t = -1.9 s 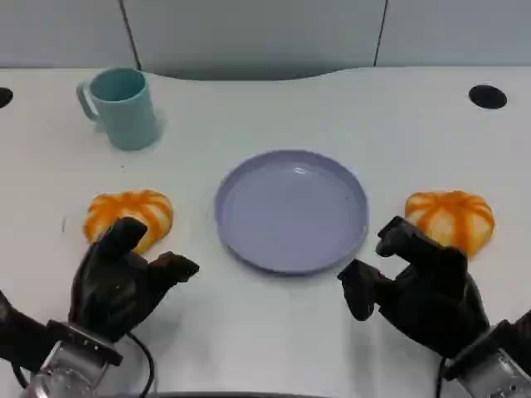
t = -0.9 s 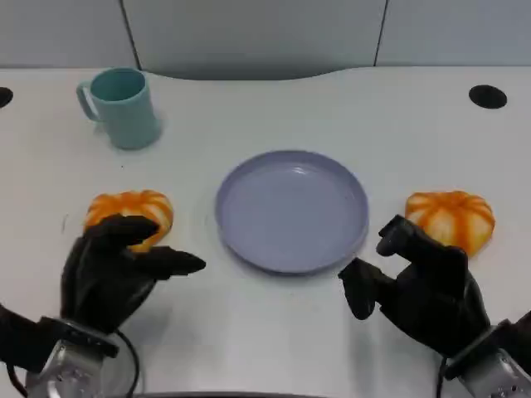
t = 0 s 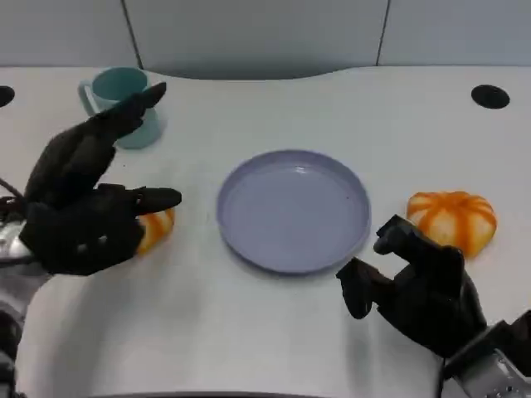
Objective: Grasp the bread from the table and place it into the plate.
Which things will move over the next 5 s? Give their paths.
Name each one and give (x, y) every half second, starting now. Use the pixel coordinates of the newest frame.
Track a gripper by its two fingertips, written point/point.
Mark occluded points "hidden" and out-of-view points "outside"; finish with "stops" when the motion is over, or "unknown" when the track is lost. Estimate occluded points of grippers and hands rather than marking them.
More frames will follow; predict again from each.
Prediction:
round orange-striped bread: (129, 221) (129, 221) (125, 232) (121, 243) (119, 252) (119, 252) (119, 252) (119, 252) (119, 251) (117, 248) (95, 253)
left gripper: (180, 197)/(165, 85) (143, 226)/(152, 147) (170, 168)/(171, 104) (197, 111)/(191, 61) (241, 61)/(236, 19) (283, 104)/(300, 55) (225, 139)/(231, 57) (154, 209)/(153, 118) (131, 256)/(139, 168) (126, 262)/(143, 190) (132, 256)/(143, 213)
right gripper: (358, 315)/(378, 249) (362, 332)/(380, 263) (364, 326)/(383, 257) (366, 320)/(386, 252) (365, 314)/(385, 246) (359, 310)/(380, 242) (358, 304)/(381, 238) (357, 304)/(380, 237) (371, 318)/(390, 251) (380, 332)/(400, 264) (382, 331)/(402, 263)

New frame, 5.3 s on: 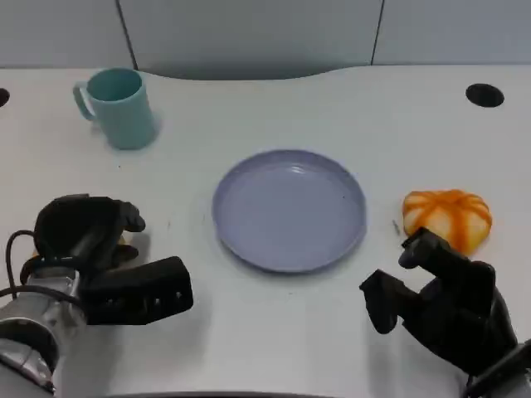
round orange-striped bread: (82, 255) (78, 257) (82, 260) (82, 260) (86, 254) (91, 247) (101, 240) (116, 233) (127, 221) (128, 218) (127, 214)
left gripper: (136, 252)/(143, 226) (135, 231)/(148, 207) (152, 178)/(168, 149) (126, 216)/(125, 137) (105, 245)/(99, 164) (86, 270)/(81, 202) (87, 275)/(84, 213) (100, 267)/(102, 205) (114, 253)/(125, 178) (118, 252)/(127, 175) (125, 248)/(133, 170)
right gripper: (383, 330)/(403, 262) (382, 328)/(403, 261) (379, 321)/(400, 255) (379, 319)/(401, 253) (382, 320)/(403, 252) (385, 320)/(405, 252) (386, 320)/(407, 251) (387, 319)/(407, 251) (383, 317)/(404, 249) (383, 315)/(404, 248) (384, 311)/(405, 246)

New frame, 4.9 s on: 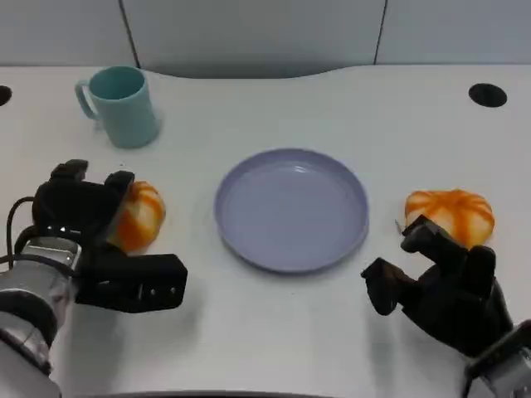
round orange-striped bread: (127, 216) (126, 207) (121, 201) (121, 201) (121, 201) (121, 201) (121, 201) (121, 202) (121, 203) (128, 209) (149, 192)
left gripper: (123, 252)/(132, 174) (132, 231)/(136, 155) (126, 219)/(141, 171) (126, 205)/(140, 172) (149, 179)/(149, 127) (164, 178)/(157, 98) (146, 204)/(150, 126) (142, 223)/(150, 151) (143, 240)/(147, 175) (157, 234)/(159, 181) (176, 214)/(179, 163)
right gripper: (384, 312)/(405, 246) (385, 308)/(408, 244) (385, 306)/(408, 242) (385, 305)/(408, 241) (382, 303)/(404, 238) (378, 297)/(400, 234) (379, 303)/(402, 239) (386, 312)/(410, 248) (394, 319)/(418, 254) (396, 320)/(420, 255) (393, 312)/(415, 247)

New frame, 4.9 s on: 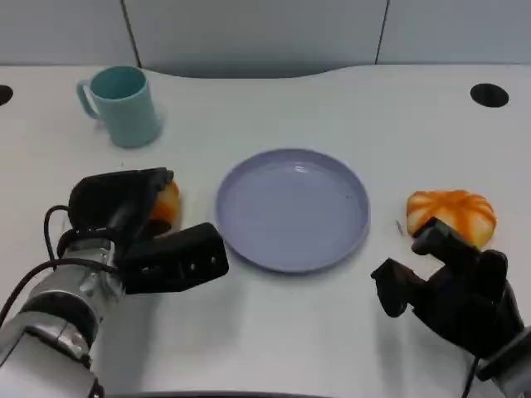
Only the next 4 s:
round orange-striped bread: (140, 205) (184, 141) (255, 140) (286, 159) (287, 190) (282, 204) stops
left gripper: (169, 226)/(172, 175) (204, 170)/(210, 114) (267, 173)/(279, 117) (292, 192)/(310, 140) (296, 210)/(308, 136) (295, 194)/(283, 107) (248, 152)/(210, 95) (201, 189)/(160, 154) (207, 248)/(169, 211)
right gripper: (394, 314)/(417, 249) (388, 303)/(411, 239) (386, 297)/(409, 233) (379, 292)/(404, 229) (375, 290)/(400, 228) (372, 288)/(396, 226) (363, 282)/(389, 218) (364, 266)/(390, 204) (373, 259)/(397, 197)

